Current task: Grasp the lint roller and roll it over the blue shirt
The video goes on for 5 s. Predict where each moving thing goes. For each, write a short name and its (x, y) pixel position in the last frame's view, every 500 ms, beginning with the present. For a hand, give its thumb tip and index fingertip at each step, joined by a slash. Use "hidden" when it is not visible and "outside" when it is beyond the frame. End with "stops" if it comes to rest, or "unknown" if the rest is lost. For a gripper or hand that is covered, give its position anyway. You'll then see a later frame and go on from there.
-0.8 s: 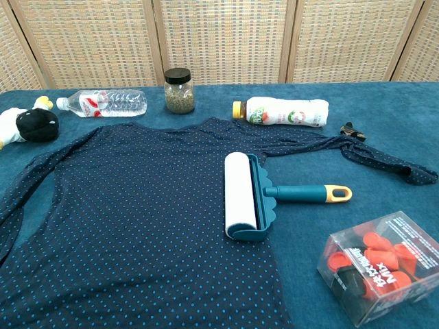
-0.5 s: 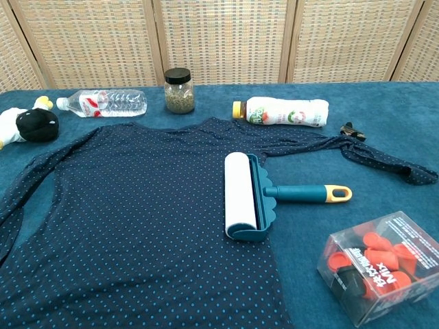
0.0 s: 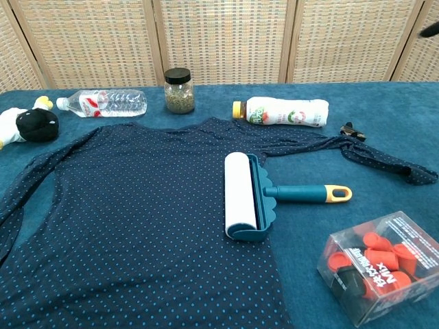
teal lint roller with white roll: (266, 196) (266, 196) (265, 196) (265, 196) (265, 196) (264, 194) (252, 176) (208, 162) (182, 174) (214, 174) (258, 164)
five-fingered robot hand: (438, 72)/(420, 35) (321, 151)/(291, 105) (287, 193)/(263, 160) (293, 205)/(275, 179) (303, 207)/(288, 183) (309, 205)/(296, 184) (297, 184)/(285, 164) (255, 157)/(240, 139) (229, 155)/(212, 139) (259, 149)/(243, 134) (303, 140)/(287, 125)

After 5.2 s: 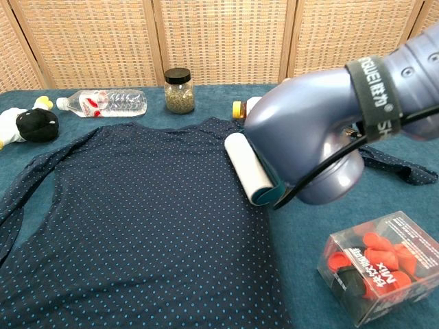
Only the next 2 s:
teal lint roller with white roll: (272, 160) (219, 182) (210, 186) (269, 167) (275, 170)
five-fingered robot hand: (316, 137)/(300, 122) (262, 161)/(247, 142) (251, 168)/(235, 147) (313, 149)/(297, 129) (327, 146)/(305, 125)

